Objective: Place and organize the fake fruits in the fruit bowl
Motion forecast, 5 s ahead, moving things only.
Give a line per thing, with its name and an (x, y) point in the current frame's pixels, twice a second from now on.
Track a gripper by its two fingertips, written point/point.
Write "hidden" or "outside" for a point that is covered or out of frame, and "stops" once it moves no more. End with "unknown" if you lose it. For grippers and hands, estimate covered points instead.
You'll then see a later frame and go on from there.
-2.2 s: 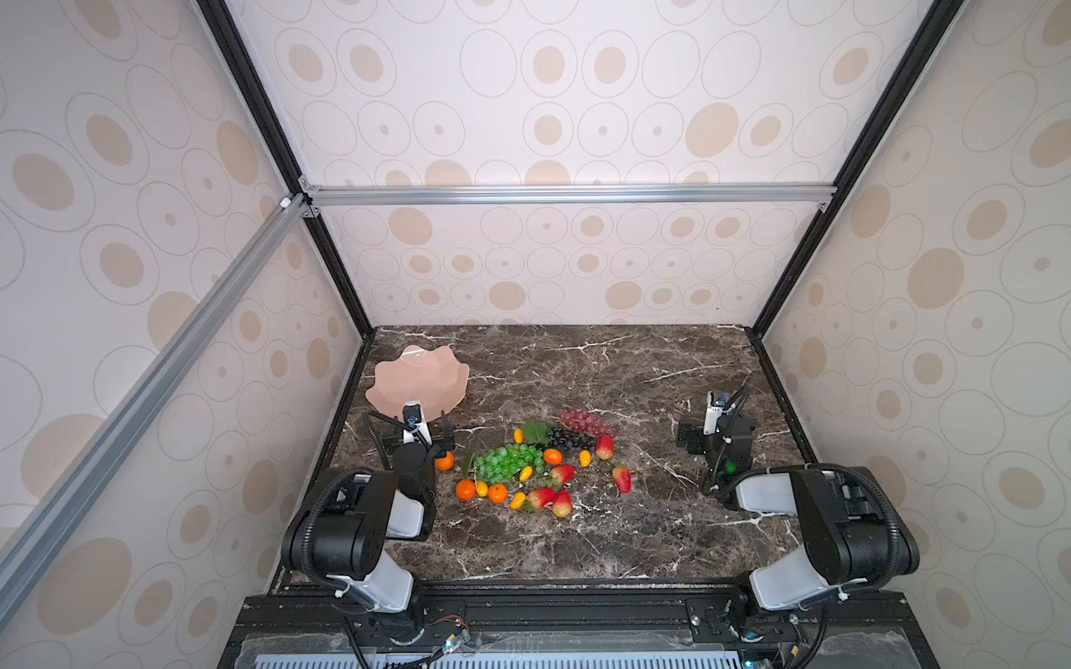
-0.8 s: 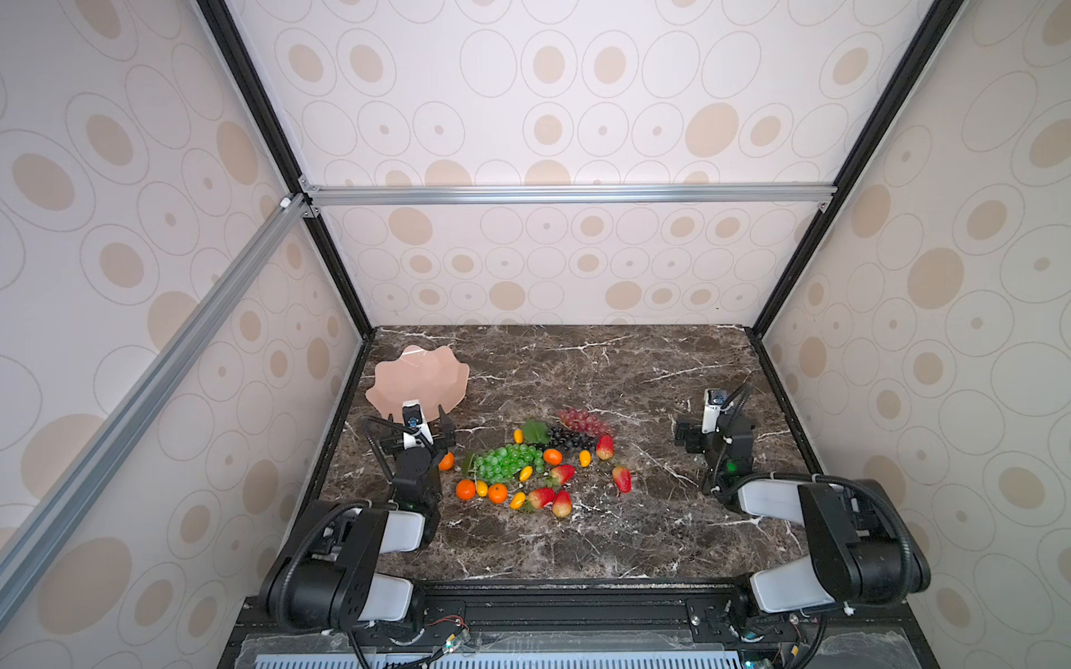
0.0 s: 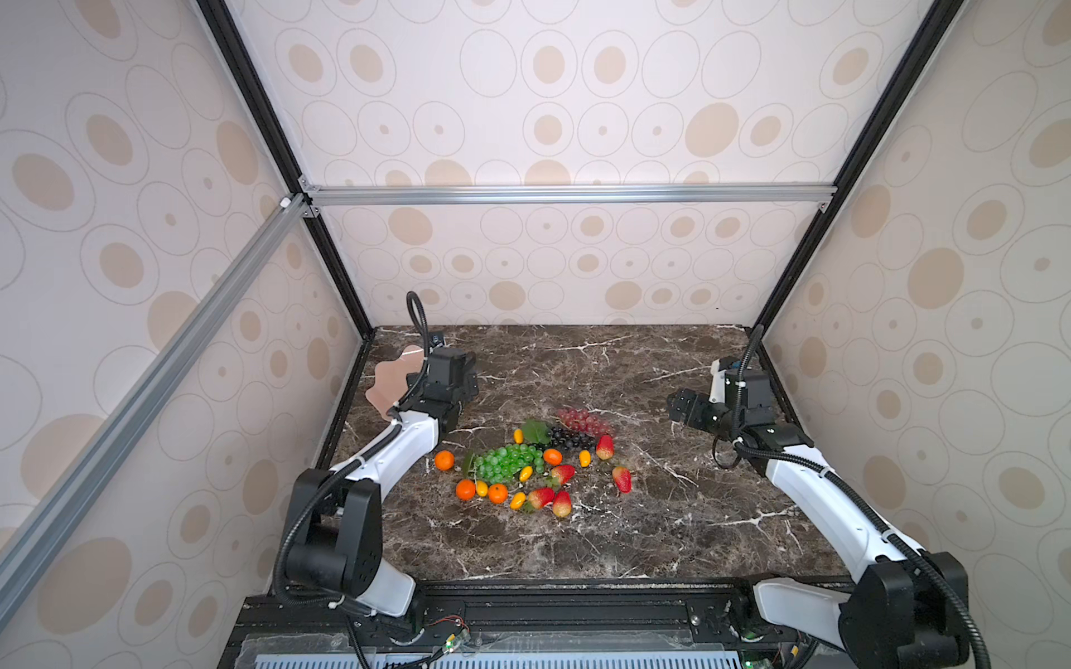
pink scalloped fruit bowl: (417, 383) (417, 383) (417, 383) (416, 383) (415, 381) (440, 369) (532, 338) (619, 366) (658, 392) (666, 395) (669, 398)
left gripper: (438, 383)/(470, 380) (458, 392)/(481, 398) (459, 393)/(483, 404) (460, 394)/(479, 405) (460, 391)/(468, 397) (484, 382)/(490, 387) (567, 364)/(574, 369) (648, 392)/(655, 397) (678, 422)/(685, 425) (684, 425)/(691, 428) (684, 426)/(693, 430)
right gripper: (669, 396)/(669, 416) (601, 401)/(617, 427) (604, 400)/(629, 433) (609, 402)/(636, 437) (613, 402)/(637, 437) (643, 400)/(656, 432) (713, 405)/(719, 429) (761, 429)/(772, 450) stops

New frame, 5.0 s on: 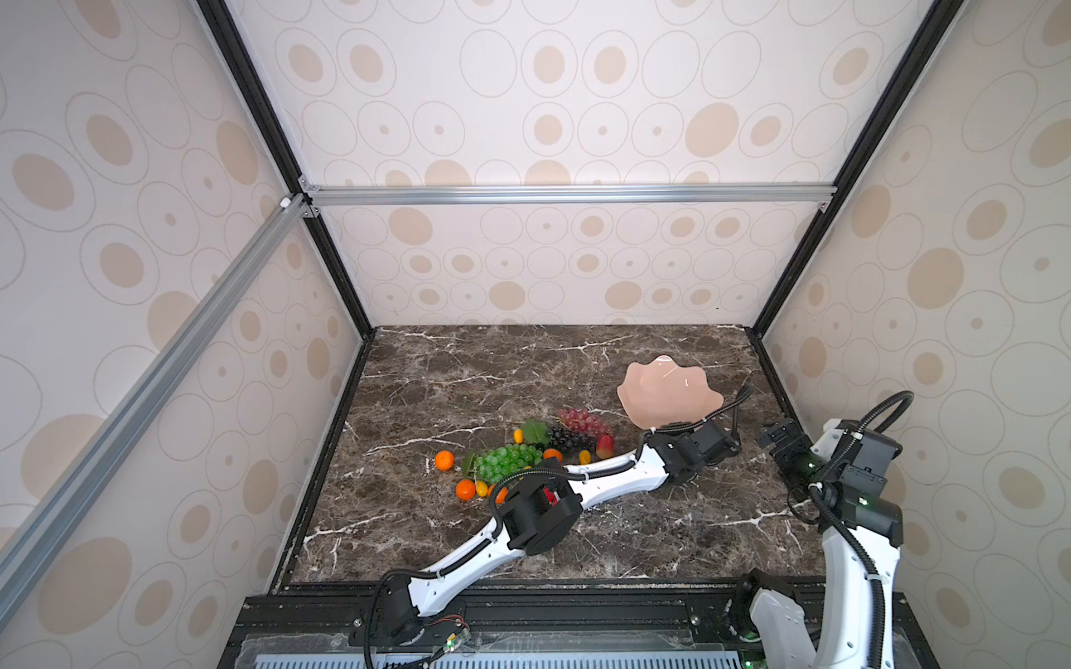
pink scalloped fruit bowl: (669, 398) (669, 398) (669, 398) (669, 398) (669, 398) (669, 398) (667, 399) (669, 402) (679, 412) (684, 424) (684, 425)
left gripper: (684, 426)/(693, 430) (693, 416)/(720, 430) (658, 415)/(677, 433) (624, 413)/(635, 435) (589, 411)/(592, 438) stops
right gripper: (758, 432)/(771, 453) (771, 423)/(782, 443) (750, 423)/(760, 443) (728, 422)/(739, 443) (706, 421)/(718, 443) (705, 422)/(714, 438) (704, 423)/(710, 430) (708, 425)/(712, 430) (718, 438)/(721, 443) (722, 452)/(727, 459) (732, 450)/(740, 466)

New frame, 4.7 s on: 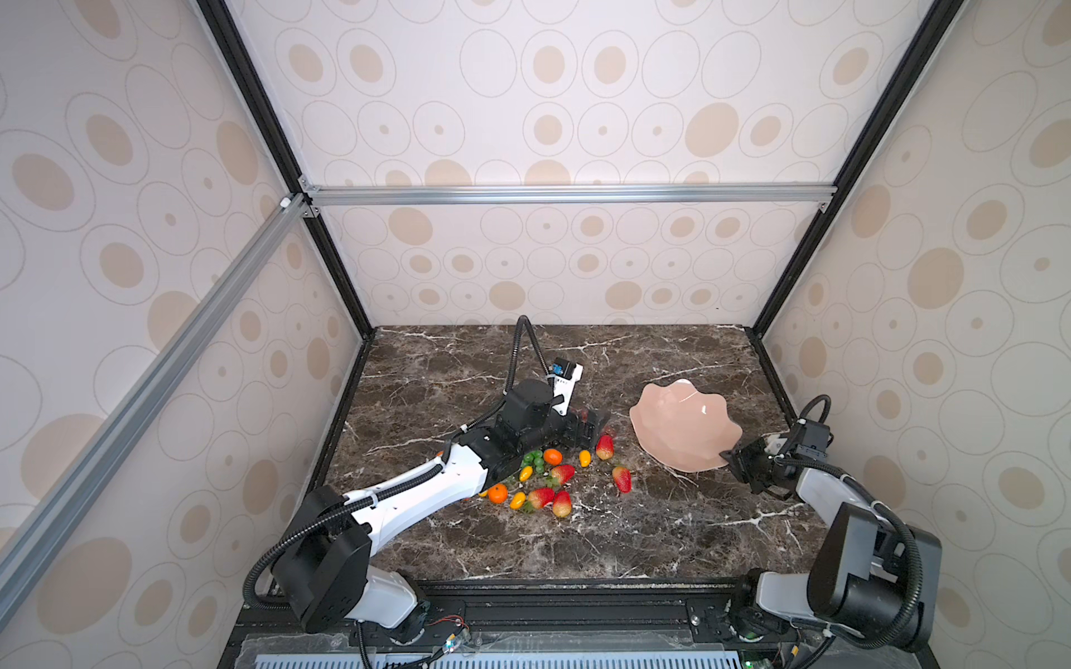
left gripper: (594, 413)/(596, 440) (592, 415)/(596, 440) (571, 425)/(575, 448) (532, 427)/(537, 449) (487, 425)/(494, 448) (428, 418)/(444, 442) (418, 423)/(433, 445) stops
right gripper: (721, 452)/(728, 462) (740, 448)/(748, 468) (675, 430)/(678, 451) (612, 428)/(619, 447) (549, 432)/(564, 448) (497, 452)/(510, 470) (464, 473)/(479, 492) (462, 473)/(477, 490) stops

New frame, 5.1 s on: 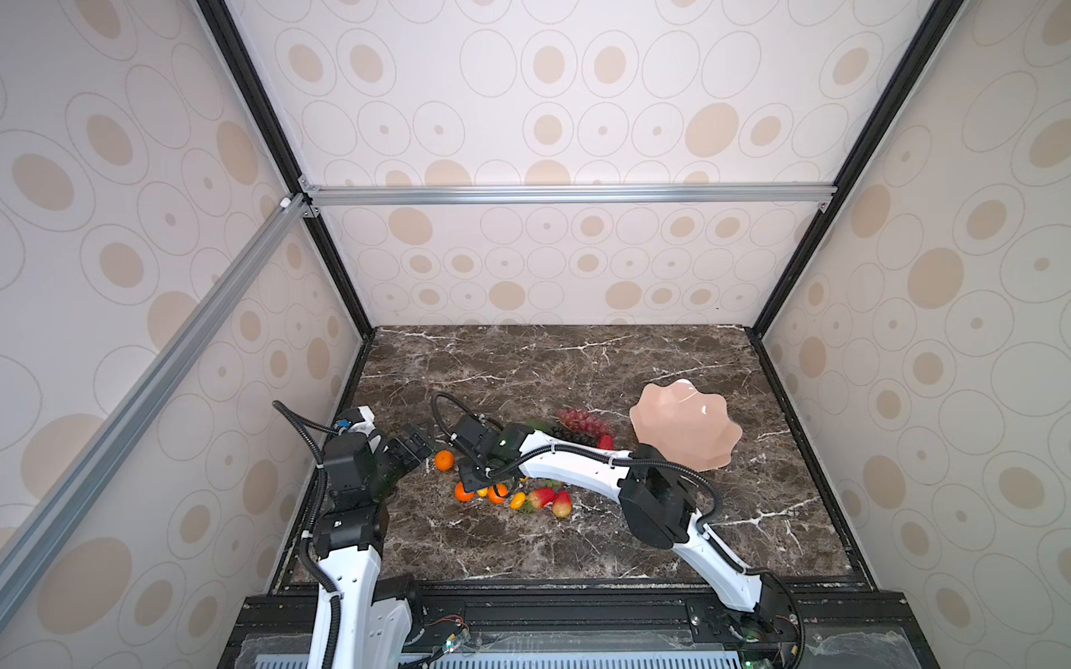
green grape bunch: hidden (505, 462) (504, 457) (501, 445) (530, 428) (592, 410) (679, 403) (696, 408) (684, 403) stops
left gripper: (417, 428)/(432, 450) (422, 425)/(437, 447) (430, 423)/(444, 445) (441, 422)/(452, 446) (478, 418)/(483, 444) (527, 418)/(527, 443) (602, 411)/(604, 437) (646, 406)/(641, 432) (648, 411)/(641, 438) (653, 420)/(646, 445) (655, 425)/(647, 450)
right gripper: (467, 475)/(474, 483) (472, 458)/(477, 467) (477, 445)/(482, 453) (487, 430)/(492, 439) (524, 413)/(529, 423) (596, 396)/(599, 406) (674, 388)/(678, 398) (699, 381)/(701, 391) (694, 378)/(696, 388) stops

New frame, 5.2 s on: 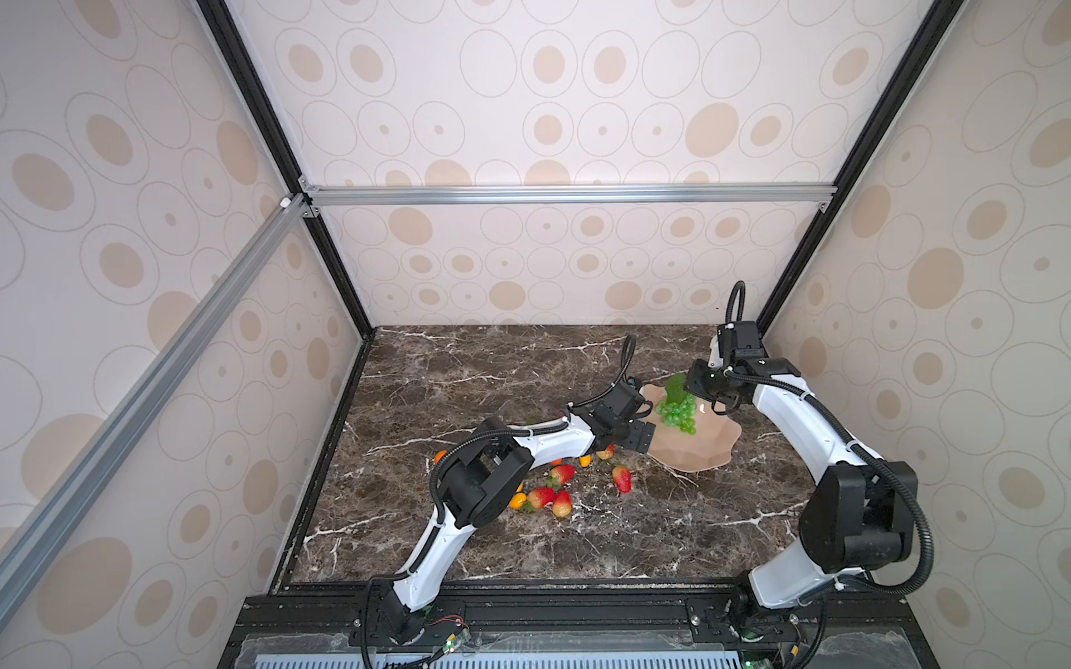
left gripper: (656, 426)/(648, 452) (656, 426)/(648, 452) (657, 428)/(648, 453) (659, 429)/(649, 454) (639, 429)/(632, 454) (614, 429)/(611, 453) (589, 428)/(589, 452) (534, 427)/(536, 453) (488, 427)/(492, 455) (472, 429)/(477, 457) (469, 431)/(474, 459)
right gripper: (686, 378)/(688, 386) (689, 378)/(691, 386) (693, 378)/(695, 386) (696, 373)/(700, 390) (681, 379)/(686, 399) (662, 390)/(667, 410) (643, 400)/(648, 420) (576, 408)/(587, 428) (520, 419)/(536, 438) (505, 427)/(523, 445) (508, 431)/(526, 447)

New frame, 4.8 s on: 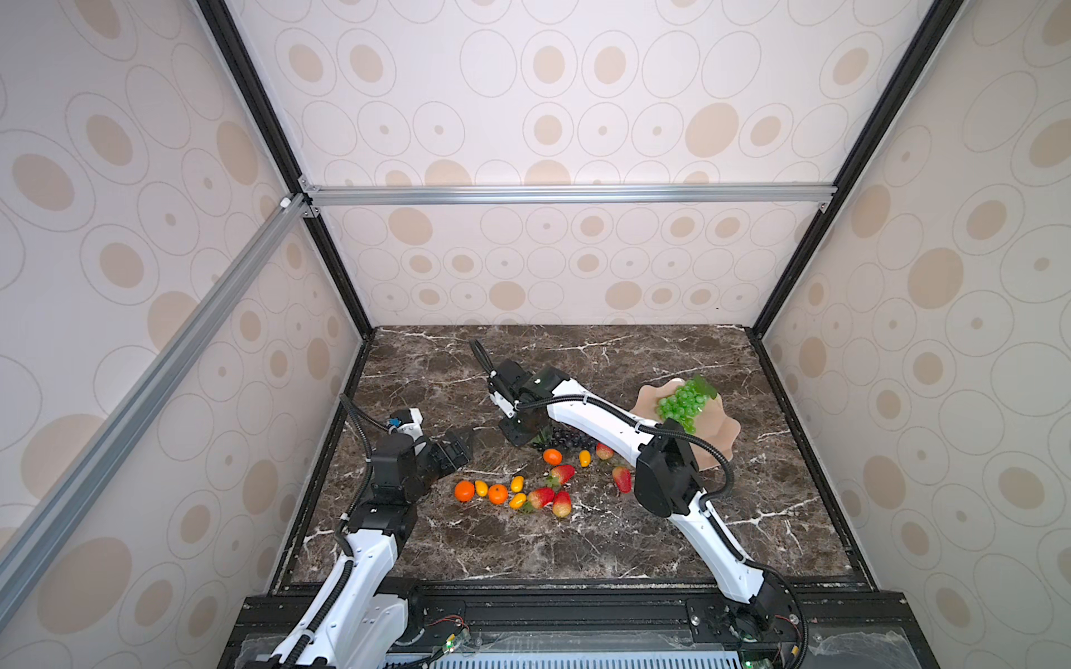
black grape bunch: (562, 437) (562, 437) (562, 437) (562, 437) (562, 437) (559, 434) (558, 429) (559, 421) (589, 413) (636, 413) (677, 420)
left gripper: (469, 430)/(474, 458) (470, 431)/(474, 460) (473, 432)/(475, 460) (475, 432)/(475, 460) (476, 432)/(478, 460) (488, 429)/(488, 459) (513, 428)/(510, 458) (539, 431)/(534, 460) (563, 430)/(558, 458) (605, 427)/(598, 455) (651, 431)/(641, 459)
right gripper: (505, 430)/(524, 447) (510, 431)/(529, 447) (512, 430)/(530, 445) (521, 435)/(530, 442) (523, 435)/(530, 442) (527, 424)/(534, 430) (538, 416)/(544, 420) (550, 406)/(556, 409) (585, 396)/(592, 399) (637, 393)/(644, 396) (680, 397)/(687, 401)

